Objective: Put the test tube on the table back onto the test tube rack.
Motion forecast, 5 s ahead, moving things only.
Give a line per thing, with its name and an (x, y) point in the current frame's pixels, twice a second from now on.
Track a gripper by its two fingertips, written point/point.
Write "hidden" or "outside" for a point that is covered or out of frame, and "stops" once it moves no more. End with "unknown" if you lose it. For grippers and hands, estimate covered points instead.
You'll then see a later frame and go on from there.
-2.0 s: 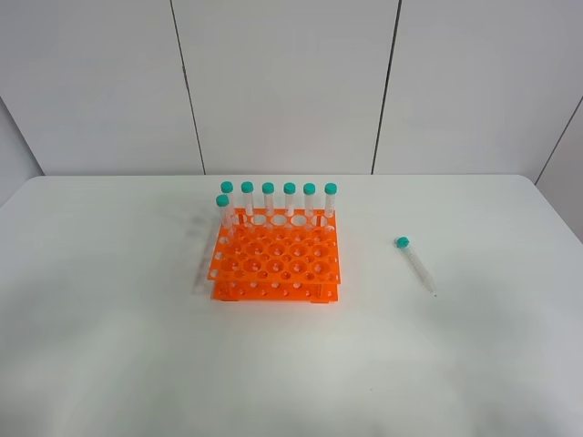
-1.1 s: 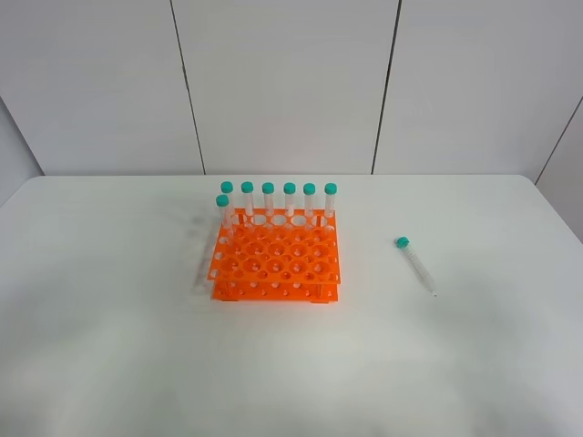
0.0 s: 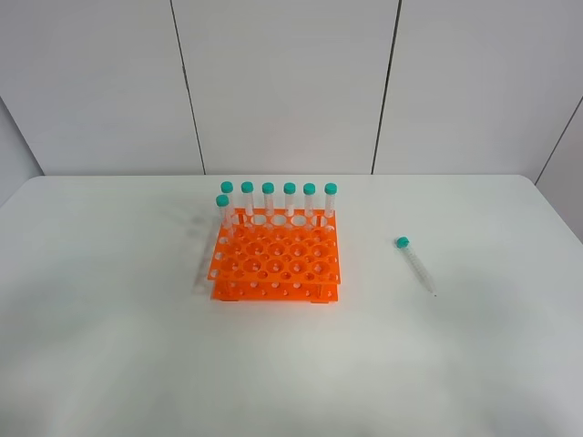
right gripper: outside outside outside (465, 147)/(533, 151) (441, 179)/(505, 181) (416, 207)/(479, 209) (400, 228)/(460, 221) (396, 249)/(454, 239) (404, 251)/(460, 251) (405, 254)/(460, 255) (402, 263)/(454, 261)

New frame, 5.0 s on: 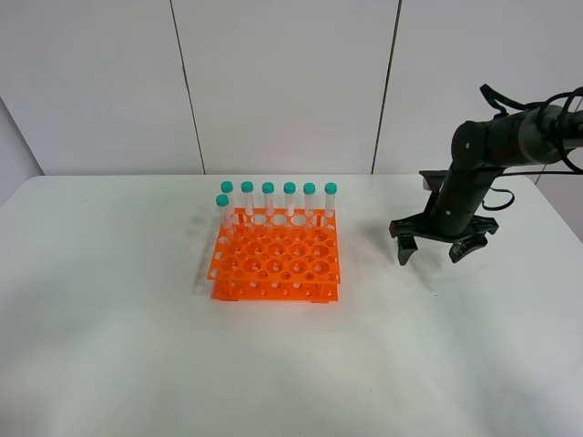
clear test tube with teal cap: (417, 264) (417, 264) (417, 264) (418, 264) (420, 264) (418, 253) (407, 195) (396, 137) (277, 98) (179, 92) (203, 113)
right gripper: (402, 264)/(454, 261) (401, 278)/(452, 275) (403, 280)/(450, 277) (407, 280)/(447, 277) (423, 280)/(435, 280) (420, 270)/(432, 269) (409, 217)/(421, 216) (398, 164)/(409, 163) (282, 129)/(293, 125) (193, 125)/(202, 117) (210, 142)/(221, 133)

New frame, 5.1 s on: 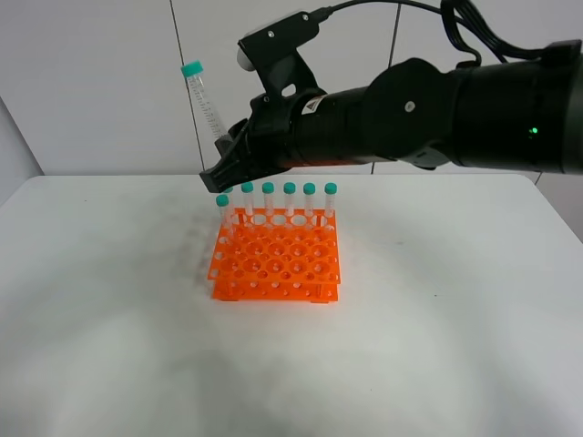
clear test tube with teal cap: (211, 117) (204, 141) (197, 164) (205, 197) (225, 204) (229, 210) (230, 214) (230, 220) (229, 231) (229, 230) (227, 226)
left gripper: outside outside outside outside outside outside outside outside outside (173, 257)/(128, 208) (202, 226)/(165, 192)
right gripper: (217, 146)/(228, 137) (207, 172)/(220, 163) (196, 199)/(213, 189) (204, 228)/(220, 217) (225, 236)/(241, 224) (229, 241)/(245, 230) (230, 244)/(246, 232) (231, 249)/(247, 238) (231, 259)/(246, 248) (230, 258)/(245, 247) (227, 255)/(242, 244)

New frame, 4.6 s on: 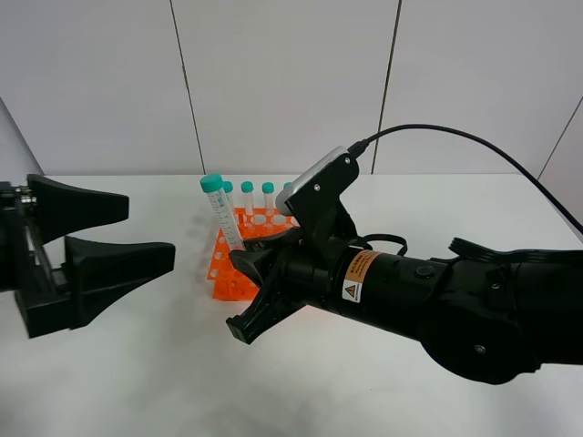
clear test tube with teal cap: (229, 229) (227, 225) (225, 221) (226, 212) (228, 208) (224, 209) (218, 211) (214, 209) (210, 207) (204, 203) (201, 202)
left gripper: (173, 257)/(128, 208) (206, 222)/(170, 189) (239, 187)/(213, 171) (239, 174)/(227, 167) (238, 175)/(226, 166) (237, 176)/(225, 167) (236, 176)/(223, 168) (231, 174)/(221, 167) (227, 172)/(216, 166) (220, 169)/(209, 164) (218, 169)/(208, 164)
right gripper: (230, 258)/(245, 247) (227, 255)/(242, 244) (224, 252)/(239, 241) (222, 248)/(238, 236) (224, 241)/(240, 230) (220, 243)/(237, 232) (216, 248)/(232, 237) (212, 252)/(236, 233) (204, 261)/(246, 227) (220, 265)/(271, 226) (285, 244)/(330, 215)

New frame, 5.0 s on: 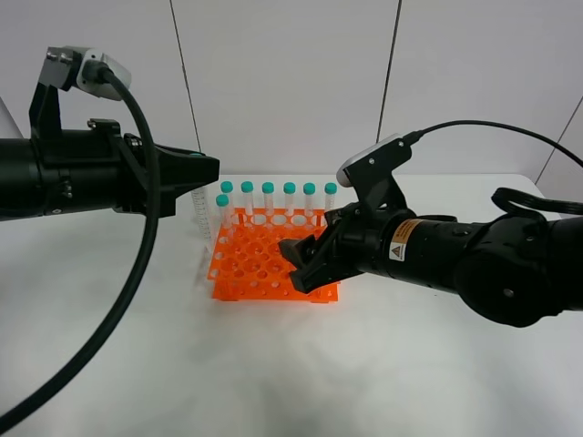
right gripper: (280, 246)/(326, 217) (348, 223)/(380, 200) (416, 201)/(434, 183) (447, 190)/(459, 174) (453, 185)/(466, 168) (459, 181)/(472, 163) (486, 206)/(496, 183) (528, 252)/(536, 223) (558, 284)/(562, 249) outside outside

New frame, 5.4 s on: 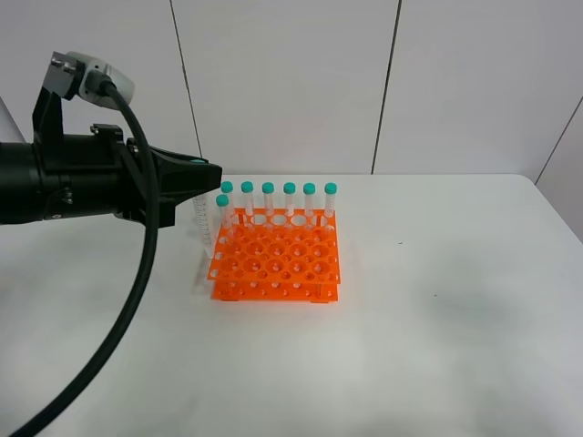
clear test tube with teal cap: (202, 208) (202, 208) (201, 208) (201, 208) (198, 205) (186, 201) (187, 201) (205, 195) (225, 197) (242, 188) (243, 188)
left gripper: (220, 177)/(209, 168) (220, 177)/(208, 168) (220, 177)/(208, 168) (220, 177)/(208, 168) (217, 175)/(204, 167) (206, 174)/(190, 166) (206, 176)/(188, 168) (224, 168)/(206, 164) (244, 170)/(228, 167) (258, 161)/(242, 159) (257, 162)/(240, 160)

